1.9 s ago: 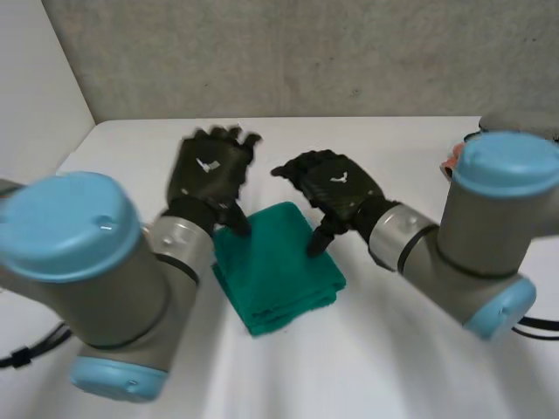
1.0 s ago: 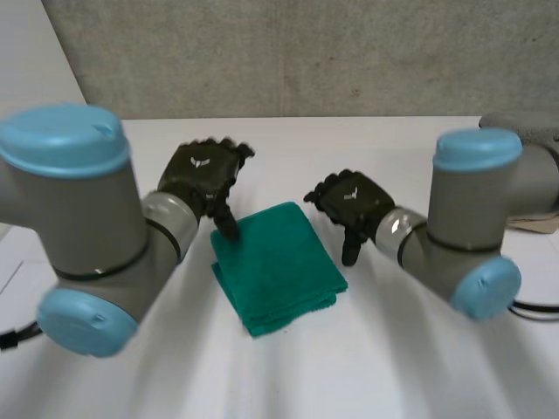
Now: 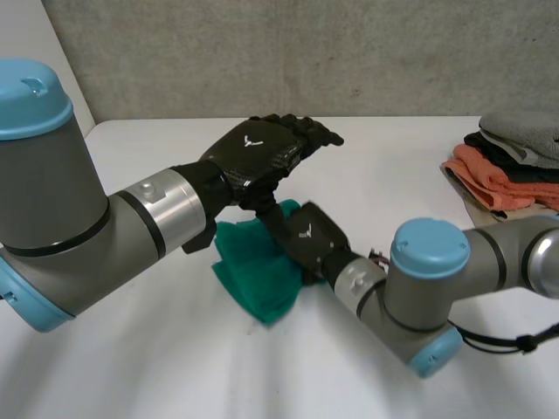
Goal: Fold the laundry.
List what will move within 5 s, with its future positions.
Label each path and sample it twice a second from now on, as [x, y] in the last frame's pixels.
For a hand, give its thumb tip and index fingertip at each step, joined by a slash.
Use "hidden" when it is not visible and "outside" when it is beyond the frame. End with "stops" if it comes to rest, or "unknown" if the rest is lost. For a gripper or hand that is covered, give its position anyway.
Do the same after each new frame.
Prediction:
green towel: [266, 258] [269, 249] [314, 165] [440, 74] [529, 112] hidden [528, 118] [504, 202] [498, 223] stops
left robot hand: [286, 241]/[340, 141] [282, 230]/[334, 130] [280, 196]/[332, 83] [285, 166]/[336, 38] [301, 163]/[347, 48] [329, 119]/[370, 18] [265, 45]/[297, 0] [215, 65]/[236, 0] [210, 83]/[228, 0] [216, 122]/[231, 24] [225, 168]/[237, 54]
right robot hand: [303, 278]/[284, 249] [306, 265]/[288, 240] [342, 170]/[327, 147] [395, 39]/[383, 17] outside outside outside [531, 44]/[557, 0] [523, 61]/[545, 0] outside outside

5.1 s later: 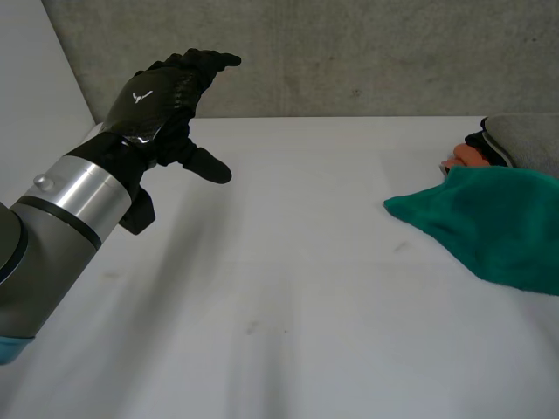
green towel: [498, 223] [428, 228] [330, 247] [315, 240] [285, 222] [249, 214] [253, 170] [249, 105] [249, 151] [254, 170] [260, 110]
left robot hand: [226, 177]/[238, 60] [206, 150]/[210, 27] [207, 176]/[215, 65] [237, 226]/[256, 154] [204, 168]/[209, 134] [184, 134]/[185, 113] [204, 54]/[204, 31] [153, 0]/[155, 0] [177, 2]/[179, 0] [214, 1]/[216, 0] [187, 9]/[189, 0]
right robot hand: outside outside [324, 261]/[282, 198] [375, 271]/[337, 203] [315, 294]/[282, 221] [313, 270]/[278, 189] [314, 231]/[290, 170] [364, 59]/[358, 37] [357, 157]/[333, 98] [317, 238]/[289, 185] [346, 151]/[329, 118]

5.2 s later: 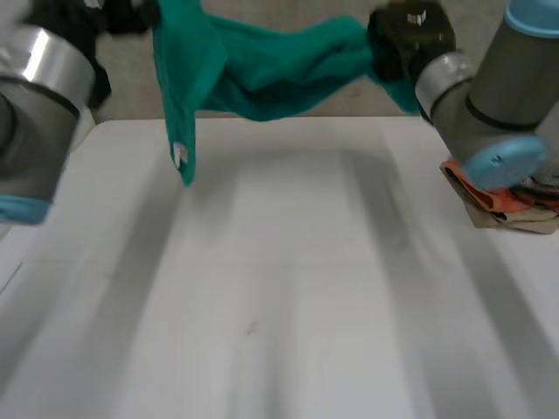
green towel: [262, 70] [275, 126] [288, 182] [301, 237] [271, 148] [264, 167] [271, 213] [271, 213] [273, 195] [279, 111] [283, 63]
left robot hand: [157, 16]/[159, 0] [173, 90]/[176, 73] [189, 165]/[193, 145] [204, 240]/[210, 218] [162, 121]/[164, 100] [138, 182]/[152, 133] [139, 252]/[154, 198] [145, 249]/[148, 216] [144, 222]/[138, 208] [115, 99]/[114, 93] [109, 40]/[112, 33]
right robot hand: [381, 74]/[371, 45] [374, 130]/[361, 98] [366, 185]/[350, 150] [359, 241]/[340, 203] [391, 126]/[376, 101] [396, 208]/[370, 172] [388, 276]/[358, 239] [390, 268]/[362, 234] [401, 236]/[376, 207] [445, 105]/[429, 92] [463, 39]/[453, 31]

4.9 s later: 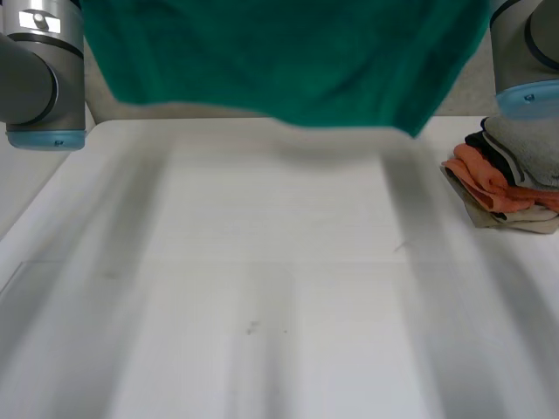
green towel: [284, 44] [282, 157] [284, 268] [281, 237] [278, 147] [279, 82] [278, 173] [276, 239] [271, 234] stops
left robot hand: [92, 0]/[94, 0] [139, 195]/[147, 174] [125, 321]/[142, 296] [144, 218]/[156, 195] [130, 137]/[135, 119] [103, 98]/[107, 77] [115, 179]/[126, 155] [128, 234]/[144, 201] [133, 225]/[153, 163] [114, 246]/[135, 181] [109, 221]/[121, 154]
right robot hand: [480, 0]/[472, 0] [444, 184]/[424, 160] [470, 295]/[438, 270] [418, 200]/[401, 179] [426, 119]/[416, 98] [449, 77]/[439, 54] [436, 150]/[421, 126] [420, 195]/[402, 167] [405, 183]/[386, 134] [429, 264]/[395, 202] [429, 272]/[398, 213]

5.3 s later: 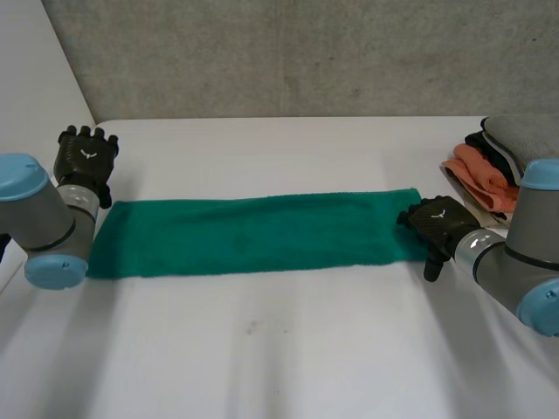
green towel: [268, 234] [268, 234] [358, 246] [307, 250] [269, 252] [250, 264] [246, 267] [246, 267] [245, 267] [240, 265] [238, 232]
left robot hand: [107, 205]/[114, 139] [129, 218]/[140, 144] [126, 210]/[137, 130] [162, 215]/[177, 131] [200, 223]/[221, 137] [186, 224]/[197, 135] [224, 284]/[228, 199] [223, 299]/[228, 220] [255, 228]/[302, 133] [272, 243]/[330, 149] [272, 232]/[332, 134]
right robot hand: [430, 278]/[400, 219] [431, 260]/[411, 220] [548, 244]/[529, 214] [420, 261]/[389, 210] [345, 276]/[316, 226] [270, 319]/[223, 276] [277, 290]/[241, 226] [299, 288]/[263, 225] [302, 312]/[255, 249] [285, 298]/[246, 246] [269, 245]/[243, 211]

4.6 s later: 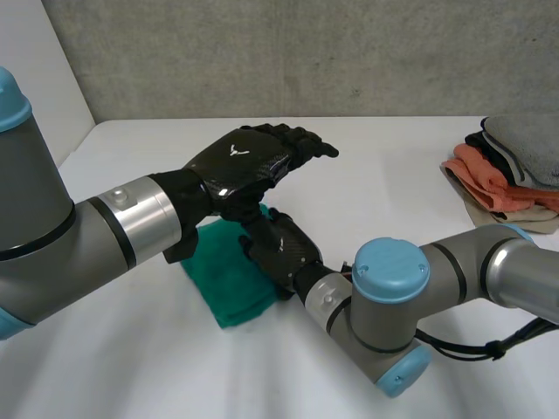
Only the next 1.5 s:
green towel: [239, 264] [238, 224] [441, 39] [518, 123]
left robot hand: [275, 246]/[335, 153] [271, 229]/[331, 129] [278, 148]/[336, 17] [286, 193]/[341, 78]
right robot hand: [281, 295]/[245, 245] [266, 233]/[243, 203] [483, 44]/[467, 13] outside

